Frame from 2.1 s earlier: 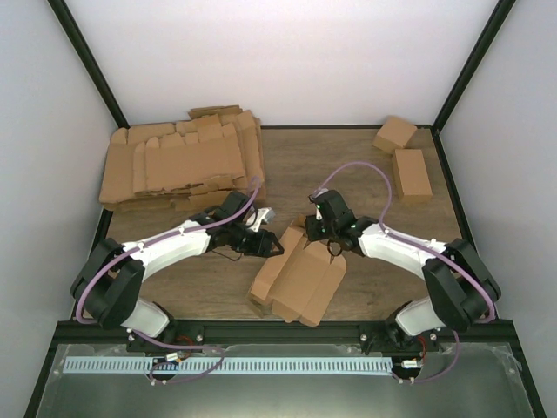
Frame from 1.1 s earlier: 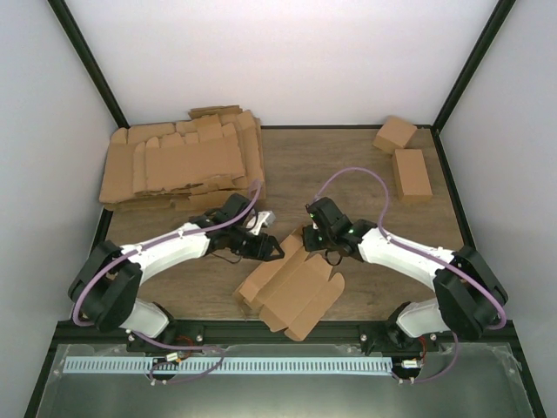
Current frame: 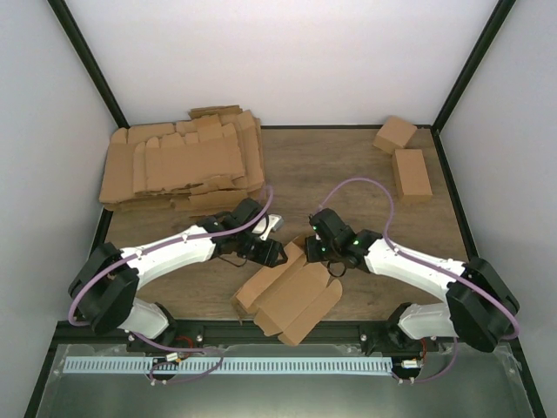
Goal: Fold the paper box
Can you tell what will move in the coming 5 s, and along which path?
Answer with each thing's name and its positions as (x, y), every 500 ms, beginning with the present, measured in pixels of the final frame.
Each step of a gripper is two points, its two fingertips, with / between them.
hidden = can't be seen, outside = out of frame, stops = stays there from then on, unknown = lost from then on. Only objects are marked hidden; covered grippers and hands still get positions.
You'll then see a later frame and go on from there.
brown cardboard box blank: (287, 290) (285, 292) (281, 297) (276, 301) stops
robot's left gripper: (274, 256)/(286, 260) (276, 255)/(288, 258) (276, 256)/(288, 260) (276, 259)/(288, 262) (278, 260)/(289, 263) (277, 260)/(289, 263) (276, 257)/(291, 263) (270, 262)/(285, 269) (268, 263)/(284, 270) (267, 264)/(284, 276) (264, 263)/(281, 277)
robot's right gripper: (307, 247)/(309, 247) (307, 252)/(309, 252) (305, 259)/(306, 259) (304, 262)/(304, 262) (302, 264)/(303, 264) (301, 264)/(310, 264) (304, 251)/(316, 249) (296, 254)/(311, 249) (286, 258)/(299, 256) stops

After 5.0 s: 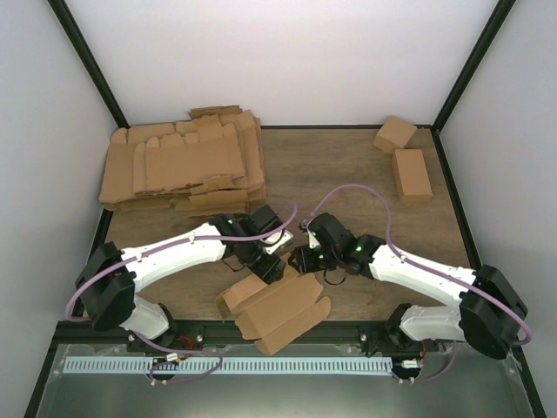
robot's right gripper: (289, 261)/(300, 259) (289, 261)/(300, 259) (289, 261)/(300, 259) (301, 251)/(315, 249) (306, 247)/(320, 246) (295, 250)/(308, 249) (294, 261)/(304, 259) stops

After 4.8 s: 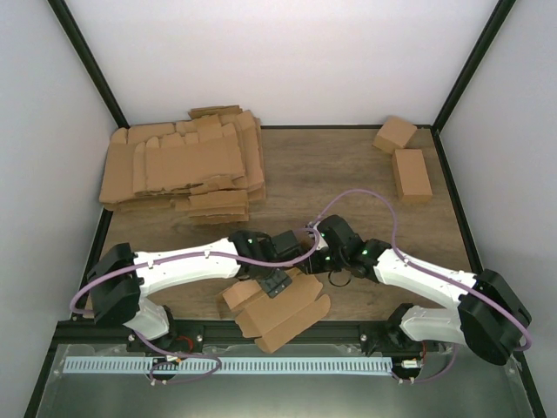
robot's left gripper: (262, 261)/(280, 284) (263, 263)/(277, 281) (263, 264)/(275, 279) (263, 264)/(274, 277) (263, 262)/(275, 274) (261, 261)/(273, 272) (260, 264)/(272, 275) (259, 265)/(271, 276) (263, 262)/(275, 274) stops
robot's right gripper: (294, 262)/(303, 261) (294, 262)/(302, 261) (302, 252)/(315, 250) (308, 255)/(320, 254) (302, 243)/(303, 243) (300, 246)/(301, 246) (298, 252)/(299, 252) (290, 261)/(292, 261) (293, 267)/(303, 268) (309, 236)/(322, 238) (301, 233)/(307, 235)

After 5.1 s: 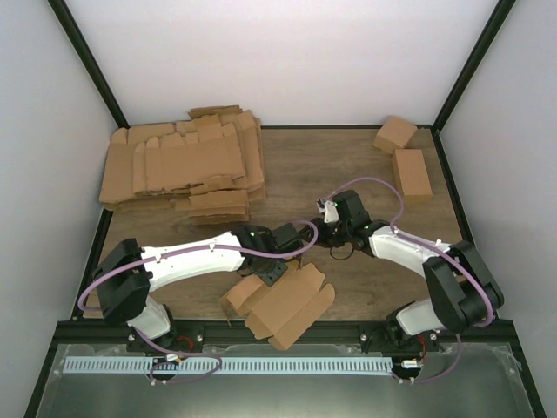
brown cardboard box blank: (278, 295) (277, 295) (276, 295) (275, 295) (277, 296) (278, 296) (274, 288) (267, 278) (279, 264) (282, 244) (285, 234)
robot's left gripper: (264, 262)/(276, 273) (265, 262)/(276, 273) (266, 263)/(277, 275) (261, 265)/(273, 277) (266, 265)/(277, 277) (267, 266)/(278, 278) (270, 262)/(281, 273) (270, 241)/(296, 260) (238, 198)/(271, 210) (208, 203)/(239, 203) (235, 226)/(256, 225)
robot's right gripper: (299, 234)/(303, 235) (298, 248)/(300, 249) (300, 261)/(304, 261) (291, 263)/(298, 259) (288, 265)/(294, 258) (287, 262)/(292, 257) (291, 253)/(293, 252) (291, 241)/(293, 240) (309, 239)/(311, 239) (320, 230)/(321, 230) (321, 222)/(322, 223)

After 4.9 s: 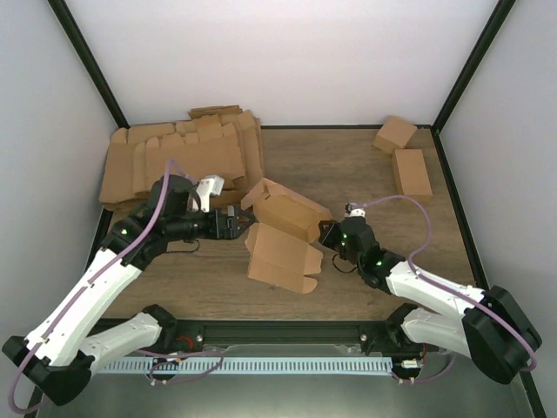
brown cardboard box blank: (285, 234) (285, 233) (287, 233) (282, 234) (278, 239) (280, 250) (280, 251) (274, 245) (273, 245) (275, 246) (280, 245)
robot's left gripper: (229, 219)/(254, 219) (245, 237)/(258, 236) (257, 241)/(257, 241) (256, 235)/(256, 235) (245, 238)/(246, 239) (252, 248)/(252, 248) (254, 249)/(255, 250) (249, 240)/(250, 240) (246, 242)/(248, 243) (253, 232)/(271, 241) (264, 233)/(282, 241)
robot's right gripper: (321, 223)/(322, 223) (321, 221)/(322, 221) (320, 224)/(323, 225) (305, 242)/(320, 250) (299, 256)/(315, 260) (301, 239)/(313, 242) (301, 235)/(314, 237) (298, 229)/(312, 231) (297, 241)/(309, 243) (300, 248)/(313, 249) (305, 247)/(323, 247)

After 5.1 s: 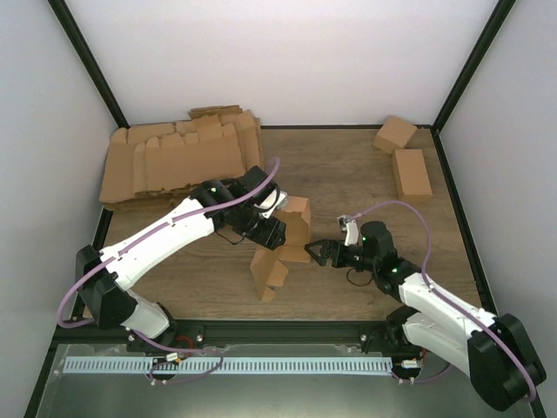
robot's left gripper: (264, 233)/(283, 241) (265, 234)/(283, 242) (264, 236)/(282, 244) (264, 239)/(282, 247) (263, 229)/(285, 237) (222, 200)/(243, 198) (236, 220)/(248, 213) (252, 221)/(262, 216) (271, 218)/(280, 215) (276, 221)/(285, 219) (276, 222)/(284, 220)
robot's right gripper: (306, 246)/(325, 246) (310, 226)/(328, 225) (316, 212)/(335, 214) (311, 213)/(324, 216) (311, 217)/(323, 219) (310, 220)/(323, 222) (309, 221)/(322, 223) (308, 221)/(321, 223) (308, 223)/(319, 224) stops

